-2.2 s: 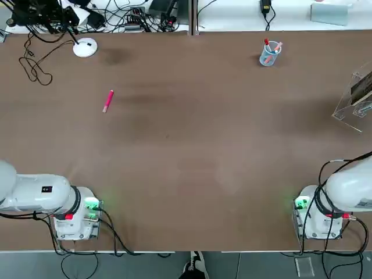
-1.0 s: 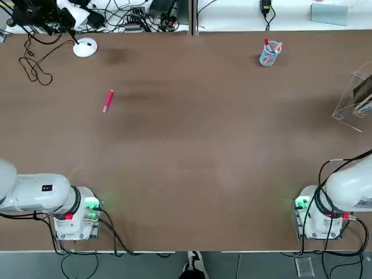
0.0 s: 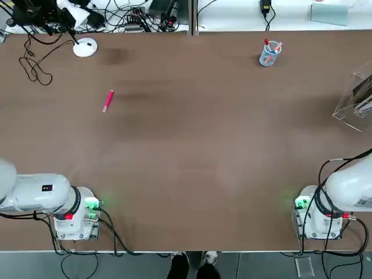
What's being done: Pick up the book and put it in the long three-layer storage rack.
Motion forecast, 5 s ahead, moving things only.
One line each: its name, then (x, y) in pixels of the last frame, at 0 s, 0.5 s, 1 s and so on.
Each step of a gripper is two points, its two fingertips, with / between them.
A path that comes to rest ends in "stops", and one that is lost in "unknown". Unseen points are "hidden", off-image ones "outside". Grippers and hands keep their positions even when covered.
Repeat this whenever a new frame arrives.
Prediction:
dark-covered book: (367, 90) (366, 89) (366, 87) (366, 86) (366, 85) (366, 84) (366, 83) (365, 81) (364, 81) (363, 85) (361, 89)

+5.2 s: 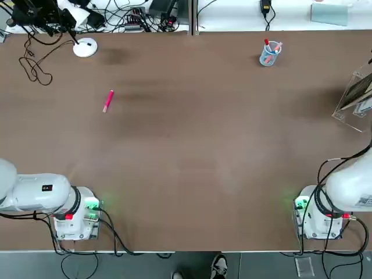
left gripper: (55, 34)/(76, 34) (54, 33)/(76, 33) (54, 33)/(76, 32) (50, 28)/(71, 26) (49, 23)/(70, 18) (49, 23)/(70, 17) stops
right gripper: (369, 63)/(371, 73) (356, 58)/(368, 68) (344, 53)/(364, 62) (330, 47)/(350, 53) (313, 44)/(335, 47) (307, 41)/(328, 40) (311, 37)/(334, 36) (315, 33)/(340, 32) (319, 29)/(345, 28) (317, 23)/(344, 22) (314, 21)/(342, 20)

